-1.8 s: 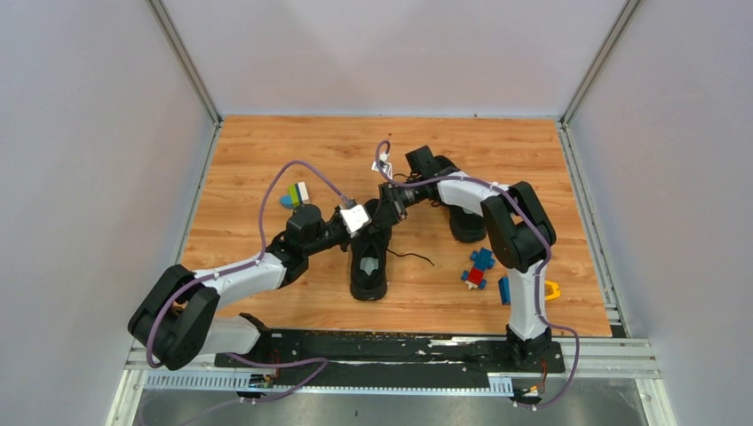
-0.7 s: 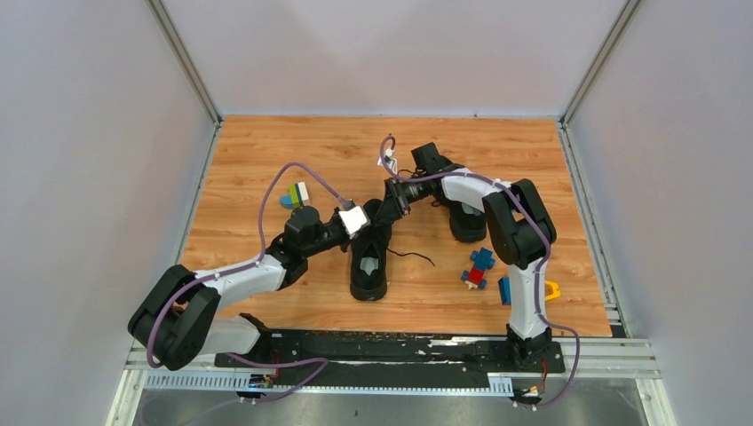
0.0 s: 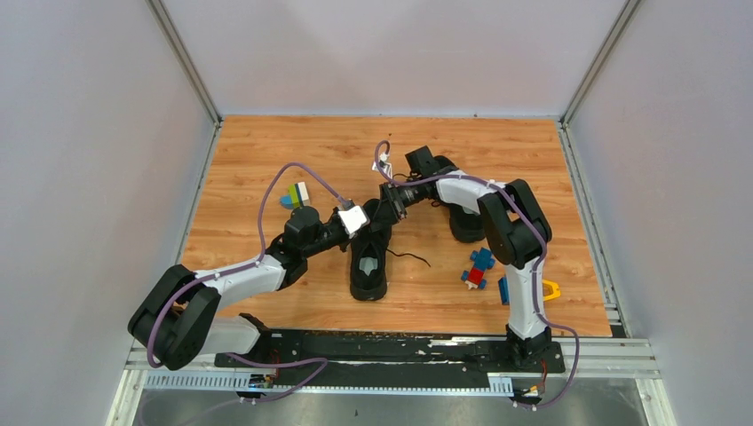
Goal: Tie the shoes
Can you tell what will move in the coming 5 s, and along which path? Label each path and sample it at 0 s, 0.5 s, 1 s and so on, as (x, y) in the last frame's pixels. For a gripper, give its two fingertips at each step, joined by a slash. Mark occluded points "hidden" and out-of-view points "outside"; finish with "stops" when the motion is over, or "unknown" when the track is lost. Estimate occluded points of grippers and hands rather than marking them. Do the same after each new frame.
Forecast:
robot's left gripper: (370, 222)/(370, 222) (369, 221)/(369, 221) (368, 222)/(368, 222) (363, 219)/(367, 225) (364, 218)/(368, 226) (365, 222)/(368, 228) (366, 225)/(368, 230) (366, 224)/(367, 228) (366, 225)/(367, 228) (353, 208)/(359, 221) (357, 217)/(359, 231)

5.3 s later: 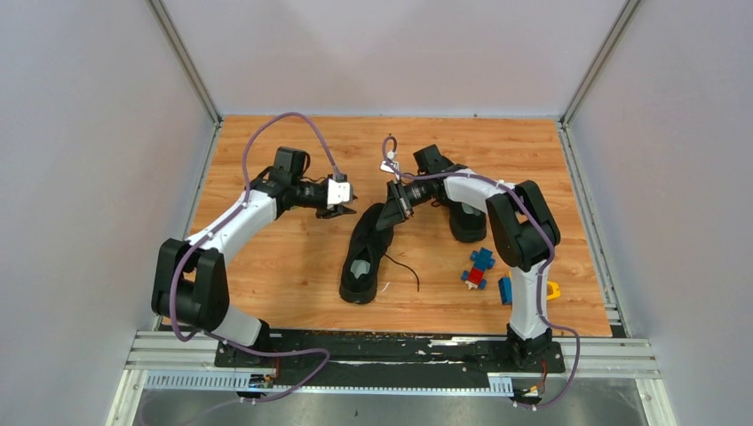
robot's left gripper: (358, 201)/(357, 213) (368, 221)/(364, 232) (382, 227)/(376, 239) (390, 240)/(383, 249) (387, 248)/(387, 248) (364, 225)/(364, 225) (338, 226)/(338, 226) (324, 227)/(324, 227) (345, 225)/(345, 226) (328, 188)/(339, 197) (329, 242)/(339, 240)
robot's right gripper: (376, 227)/(376, 227) (375, 226)/(375, 226) (375, 228)/(375, 228) (375, 228)/(375, 228) (376, 229)/(376, 229) (389, 234)/(389, 234) (392, 238)/(392, 238) (399, 247)/(399, 247) (392, 228)/(393, 228) (377, 229)/(383, 226) (388, 233)/(397, 229)

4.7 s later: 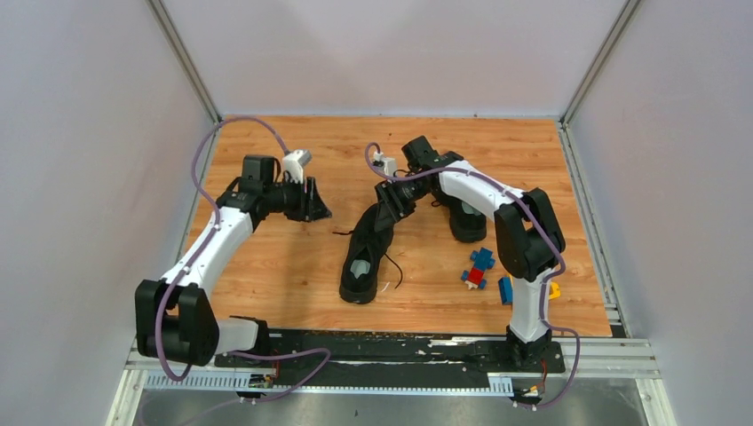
robot's left gripper: (323, 212)/(332, 214) (332, 242)/(341, 240) (359, 246)/(367, 247) (337, 222)/(345, 232) (344, 232)/(347, 245) (357, 218)/(357, 218) (381, 221)/(381, 221) (383, 223)/(383, 225) (381, 216)/(381, 218) (379, 211)/(380, 215) (342, 173)/(351, 181)
robot's right gripper: (377, 229)/(384, 225) (393, 237)/(402, 233) (389, 225)/(397, 222) (396, 214)/(405, 211) (396, 215)/(404, 211) (396, 220)/(404, 216) (401, 224)/(408, 221) (399, 225)/(406, 223) (395, 226)/(399, 226) (388, 234)/(389, 234) (384, 233)/(385, 233)

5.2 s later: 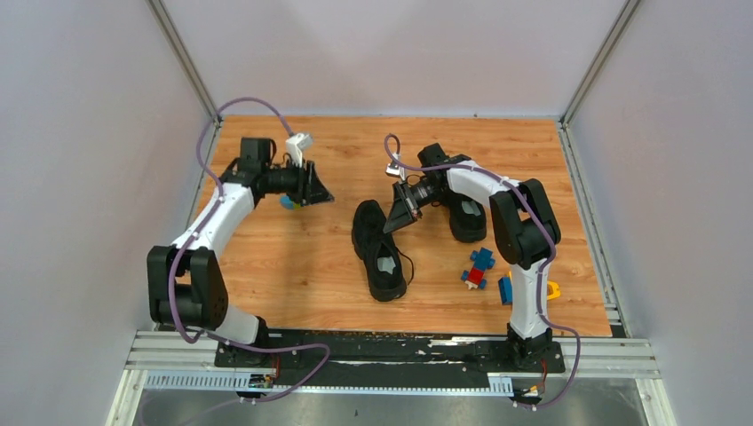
robot's left gripper: (328, 195)/(335, 197) (365, 223)/(368, 224) (372, 229)/(375, 231) (371, 235)/(374, 238) (372, 236)/(373, 237) (374, 233)/(375, 236) (372, 236)/(372, 236) (359, 237)/(360, 238) (372, 230)/(373, 233) (376, 233)/(377, 237) (376, 236)/(376, 241)

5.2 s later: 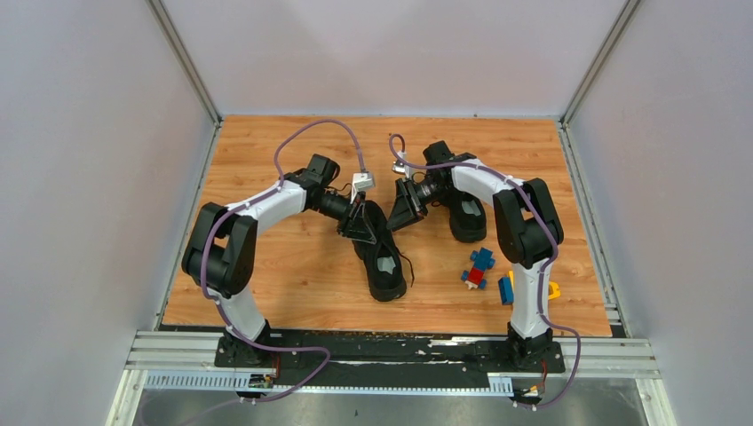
robot's left gripper: (377, 238)/(377, 241) (369, 243)/(369, 243) (353, 247)/(353, 247) (352, 248)/(352, 248) (326, 251)/(326, 251) (326, 251)/(326, 251) (321, 233)/(323, 239) (358, 222)/(359, 229) (372, 231)/(372, 237) (373, 237)/(373, 239) (368, 240)/(368, 240)
robot's right gripper: (387, 227)/(391, 229) (387, 229)/(391, 231) (388, 229)/(391, 231) (388, 229)/(391, 231) (388, 228)/(392, 230) (390, 223)/(394, 225) (393, 219)/(397, 220) (388, 207)/(394, 208) (383, 213)/(388, 216) (379, 219)/(381, 221) (391, 224)/(391, 224)

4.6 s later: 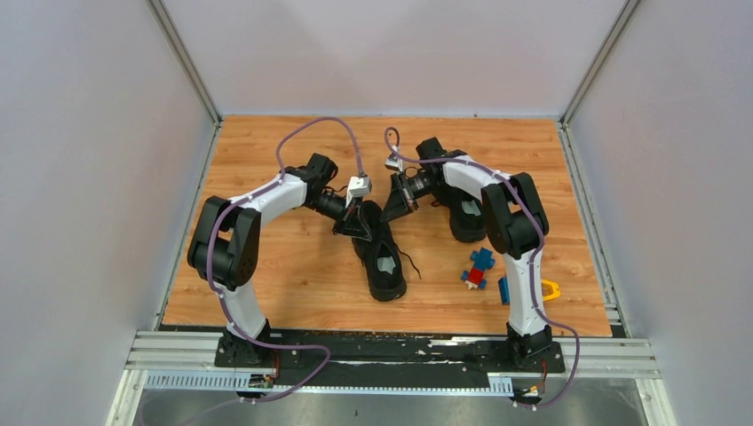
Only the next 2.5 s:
robot's left gripper: (373, 239)/(373, 239) (366, 240)/(366, 240) (354, 234)/(354, 234) (347, 236)/(347, 236) (339, 236)/(339, 236) (313, 241)/(313, 241)
robot's right gripper: (380, 221)/(381, 221) (394, 220)/(394, 220) (403, 230)/(403, 230) (418, 228)/(418, 228) (421, 233)/(422, 233) (426, 232)/(426, 232)

